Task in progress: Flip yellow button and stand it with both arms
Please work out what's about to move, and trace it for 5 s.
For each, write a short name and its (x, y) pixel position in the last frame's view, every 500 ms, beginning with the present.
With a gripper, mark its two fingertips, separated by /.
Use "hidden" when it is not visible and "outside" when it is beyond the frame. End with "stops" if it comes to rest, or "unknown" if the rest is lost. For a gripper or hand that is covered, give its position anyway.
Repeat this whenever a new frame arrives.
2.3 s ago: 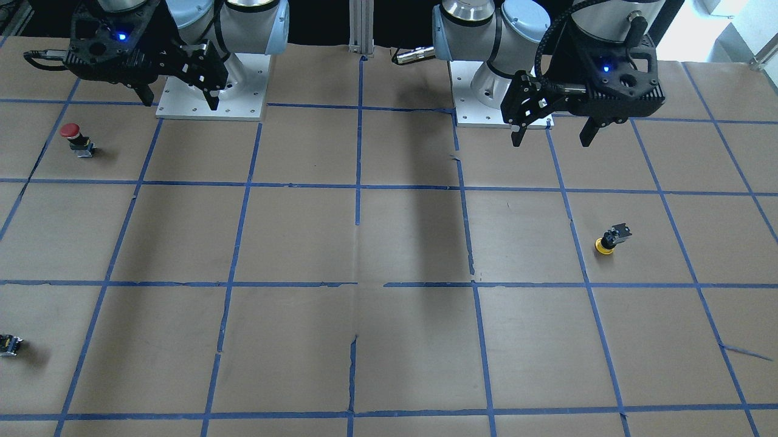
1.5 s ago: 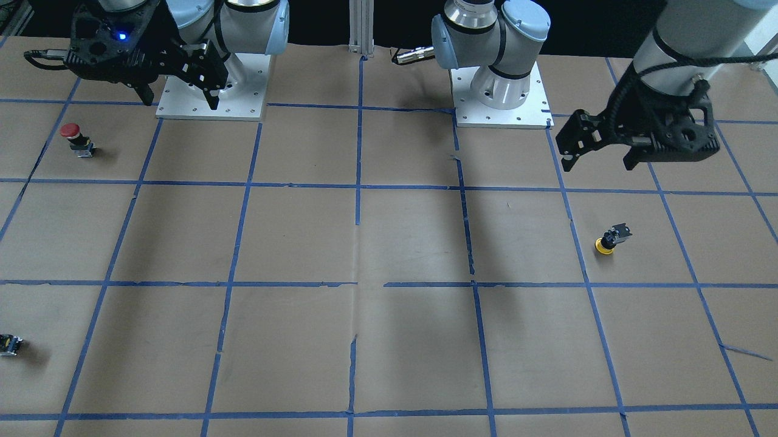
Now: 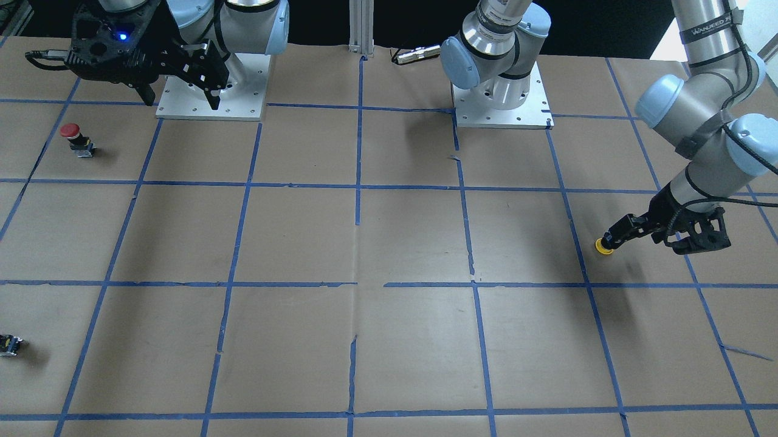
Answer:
yellow push button: (613, 239) (613, 239) (613, 239) (610, 239) (586, 239) (561, 239) (526, 231) (447, 187) (368, 144) (352, 132) (346, 125)
robot's left gripper: (652, 239)/(614, 244) (637, 238)/(600, 242) (632, 236)/(598, 240) (627, 238)/(602, 241) (619, 241)/(603, 242) (618, 244)/(603, 244) (529, 238)/(516, 232) (441, 203)/(430, 190) (375, 154)/(369, 131) (354, 137)/(351, 112) (352, 132)/(349, 107)
robot's right gripper: (214, 106)/(155, 102) (214, 106)/(154, 102) (213, 105)/(154, 102) (214, 106)/(154, 102) (214, 105)/(156, 101) (220, 105)/(164, 98) (251, 109)/(206, 97) (261, 115)/(234, 98) (278, 108)/(266, 90) (285, 101)/(281, 87) (291, 133)/(289, 111)

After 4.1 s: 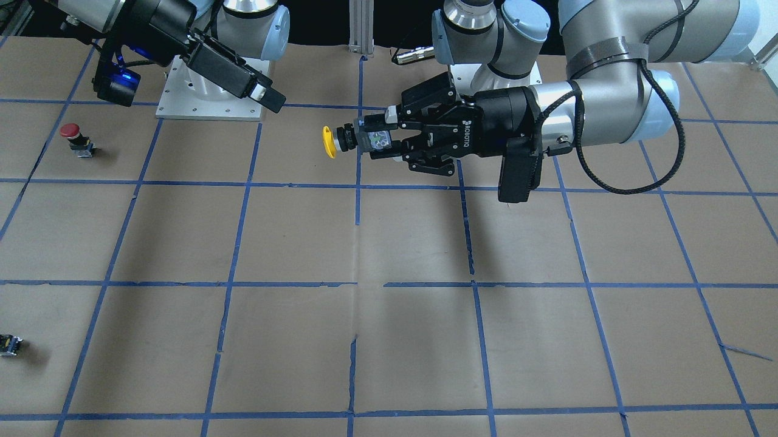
yellow push button: (357, 138) (352, 131) (346, 124) (340, 117) (339, 113) (338, 108) (335, 108) (328, 113) (313, 121) (258, 143) (203, 165)
robot's left gripper: (370, 150)/(365, 127) (354, 136)/(351, 112) (352, 132)/(349, 106) (351, 131)/(348, 104) (350, 126)/(347, 99) (350, 122)/(348, 95) (351, 117)/(348, 89) (361, 130)/(356, 73) (381, 145)/(367, 90) (430, 173)/(397, 134) (515, 194)/(465, 177)
robot's right gripper: (280, 106)/(269, 89) (284, 104)/(281, 90) (293, 133)/(291, 111) (305, 125)/(303, 103) (309, 130)/(308, 107) (315, 128)/(314, 110) (319, 122)/(319, 111) (319, 121)/(318, 110) (291, 145)/(291, 134) (225, 184)/(221, 174) (180, 187)/(164, 184)

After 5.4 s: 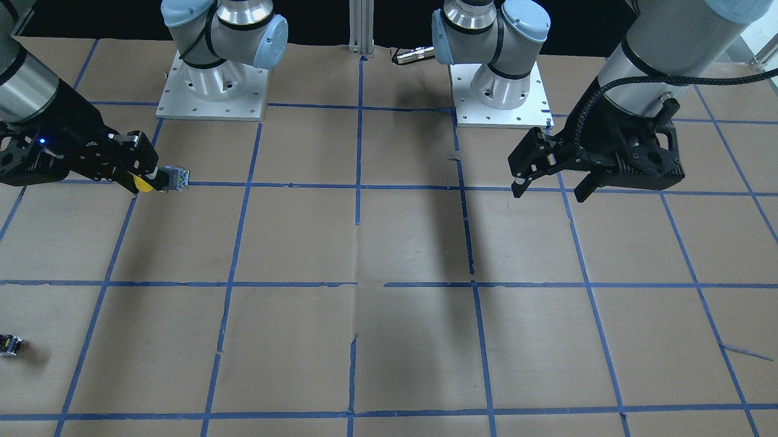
yellow push button: (162, 181) (118, 186) (75, 192) (36, 197) (39, 206) (43, 214) (46, 222) stops
robot's left gripper: (575, 197)/(518, 193) (595, 193)/(535, 194) (547, 182)/(486, 180) (580, 162)/(519, 163) (590, 154)/(536, 158) (583, 153)/(530, 156) (580, 153)/(527, 156) (579, 151)/(525, 153) (568, 155)/(516, 158) (569, 153)/(517, 156) (562, 152)/(510, 154)
robot's right gripper: (161, 185)/(140, 187) (105, 186)/(83, 196) (56, 193)/(34, 206) (47, 190)/(27, 204) (49, 196)/(32, 211) (55, 202)/(40, 217) (55, 211)/(40, 226) (56, 213)/(40, 228) (60, 201)/(28, 231) (31, 181)/outside (43, 156)/outside

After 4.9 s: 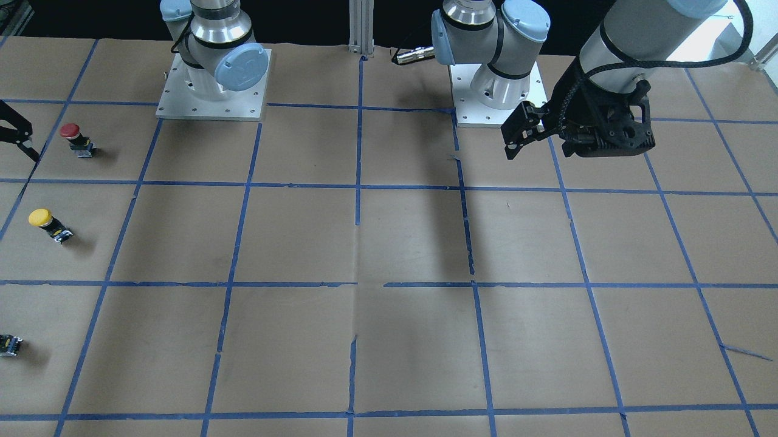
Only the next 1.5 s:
robot's left gripper: (562, 152)/(511, 154) (571, 141)/(517, 144) (573, 133)/(518, 136) (565, 134)/(509, 135)
robot's right gripper: (38, 159)/outside (89, 150)/(36, 151) (173, 135)/(119, 125) (201, 124)/(147, 114)

